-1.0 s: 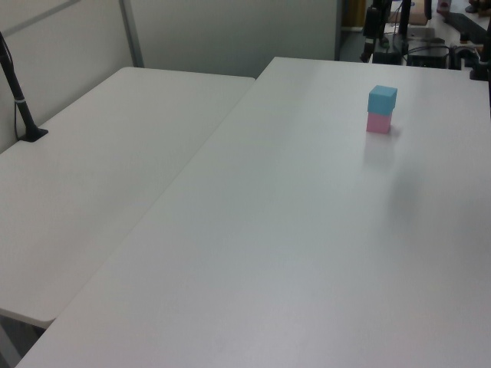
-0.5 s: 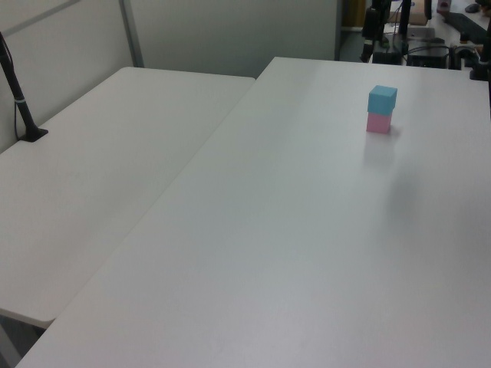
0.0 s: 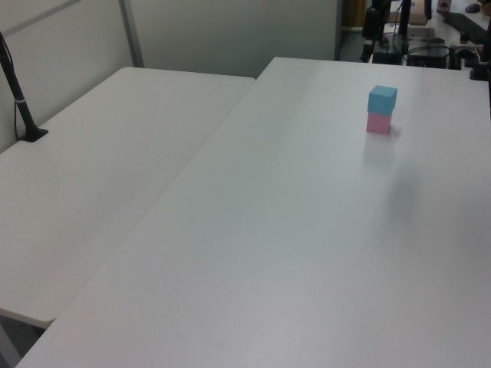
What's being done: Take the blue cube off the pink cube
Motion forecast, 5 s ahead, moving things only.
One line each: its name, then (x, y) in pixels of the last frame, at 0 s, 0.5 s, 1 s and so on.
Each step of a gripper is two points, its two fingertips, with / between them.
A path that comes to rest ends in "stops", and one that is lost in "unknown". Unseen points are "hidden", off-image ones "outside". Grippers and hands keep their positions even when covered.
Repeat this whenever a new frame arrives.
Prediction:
gripper: (378, 41)/(369, 54) (380, 41)/(378, 54) (408, 35)/(414, 47) (396, 60)/(394, 71) (387, 80)/(382, 92) (387, 94)/(382, 105) (385, 101)/(383, 105) (386, 93)/(384, 99) (394, 75)/(387, 90) (395, 77)/(388, 92) (393, 84)/(386, 99)

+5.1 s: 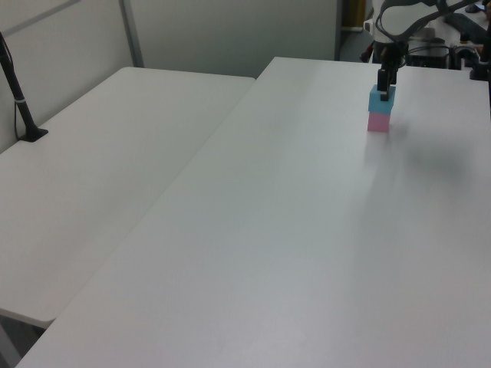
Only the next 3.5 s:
blue cube: (382, 99) (381, 100) (377, 84) (351, 94) (337, 125) (333, 148) stops
gripper: (392, 85)/(385, 100) (388, 95)/(384, 104) (385, 79)/(381, 88) (358, 85)/(353, 93) (347, 119)/(342, 128) (340, 142)/(335, 153) (344, 132)/(335, 149) (368, 87)/(351, 102)

